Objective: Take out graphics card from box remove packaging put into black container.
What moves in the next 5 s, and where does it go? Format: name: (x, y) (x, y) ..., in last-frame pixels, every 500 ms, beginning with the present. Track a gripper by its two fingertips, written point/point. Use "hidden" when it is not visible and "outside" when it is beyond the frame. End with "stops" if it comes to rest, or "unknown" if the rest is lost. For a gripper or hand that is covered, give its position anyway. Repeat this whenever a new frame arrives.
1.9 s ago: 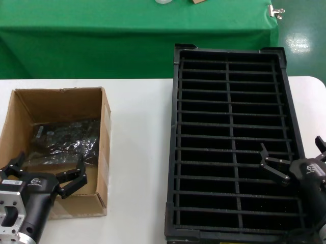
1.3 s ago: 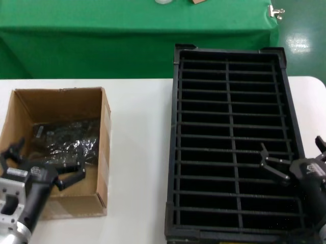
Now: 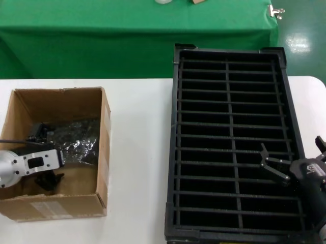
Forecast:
graphics card: (66, 141) (67, 140) (67, 140) (67, 139) (67, 137) (65, 135) (60, 134) (53, 125) (41, 102) (50, 90) (55, 89)
translucent antistatic bag: (63, 143) (64, 142) (64, 142) (64, 141) (65, 139) (65, 137) (61, 134) (56, 125) (49, 102) (56, 91) (58, 89)
robot's left gripper: (53, 132)/(62, 175) (58, 127)/(65, 169) (59, 117)/(65, 156) (61, 126)/(65, 157) (59, 133)/(62, 148) (61, 142)/(62, 146) (49, 133)/(50, 136) (43, 118)/(44, 120) (21, 90)/(23, 93) (26, 72)/(29, 75) (28, 72)/(30, 76)

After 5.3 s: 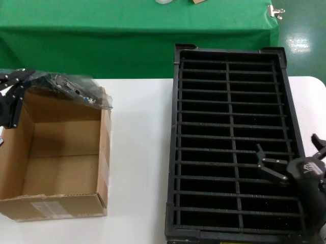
robot's right gripper: (255, 147)/(308, 136) (187, 160)/(229, 131) (140, 185)/(170, 146) (125, 154)/(144, 129) (127, 126)/(136, 115) (112, 127)/(123, 114) (94, 121)/(102, 109) (97, 111)/(100, 107) (88, 106)/(90, 103) (95, 93)/(97, 90) (94, 97)/(96, 94)

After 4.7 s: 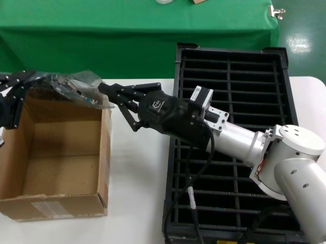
graphics card: (57, 90) (57, 90) (56, 89) (54, 90) (52, 91) (52, 90) (52, 90) (61, 93) (105, 113) (149, 132) (192, 156)
translucent antistatic bag: (59, 89) (57, 90) (56, 90) (55, 91) (53, 93) (53, 92) (53, 91) (53, 89) (56, 85) (59, 81) (61, 77)
robot's right gripper: (100, 90)/(102, 88) (88, 102)/(89, 99) (81, 97)/(82, 94) (77, 97)/(80, 90) (70, 102)/(78, 87) (64, 101)/(69, 91) (59, 99)/(63, 93) (70, 98)/(74, 92) (106, 101)/(110, 94) (161, 117)/(163, 109) (207, 158)/(207, 149)

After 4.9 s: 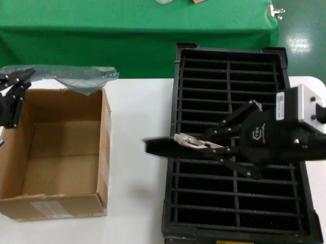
graphics card: (184, 148) (220, 188) (218, 182) (217, 176) (216, 173) (217, 172) (217, 171) (214, 176) (211, 183) (209, 189) (208, 192)
robot's right gripper: (198, 151)/(198, 143) (228, 187)/(226, 178) (220, 182)/(218, 175) (219, 173)/(217, 166) (221, 170)/(220, 163) (224, 169)/(222, 162) (225, 165)/(224, 158) (218, 175)/(217, 168) (216, 183)/(214, 176) (214, 188)/(212, 181) (213, 190)/(208, 173)

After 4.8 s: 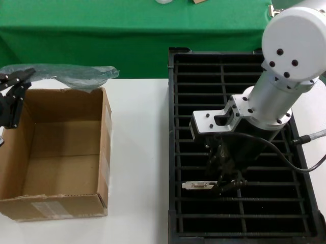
translucent antistatic bag: (61, 77) (59, 73) (57, 69) (55, 67) hidden hidden (1, 130) (0, 133) (0, 135) (0, 135) hidden
robot's left gripper: (28, 72)/(30, 76) (28, 72)/(30, 76) (28, 72)/(30, 76) (10, 59)/(12, 63) outside outside outside outside outside outside outside/(2, 100)
robot's right gripper: (214, 190)/(210, 179) (198, 177)/(193, 149) (193, 176)/(188, 131) (196, 180)/(189, 125) (196, 181)/(190, 124) (197, 181)/(190, 124) (197, 181)/(190, 124) (197, 181)/(190, 124) (197, 181)/(190, 124) (197, 181)/(190, 124) (170, 185)/(166, 127)

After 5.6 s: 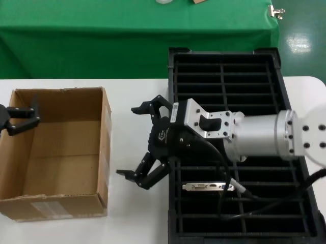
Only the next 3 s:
graphics card: (208, 193) (208, 193) (208, 193) (208, 194) (206, 202) stops
black slotted container: (234, 146) (234, 146) (234, 146) (234, 148) (236, 154) stops
robot's left gripper: outside/(33, 97) outside/(53, 105) (6, 109)/(68, 122) (20, 143)/(77, 147) (22, 153)/(79, 155) stops
robot's right gripper: (120, 174)/(133, 114) (123, 144)/(155, 94) (170, 125)/(215, 94) (241, 138)/(293, 127) (260, 147)/(314, 140) stops

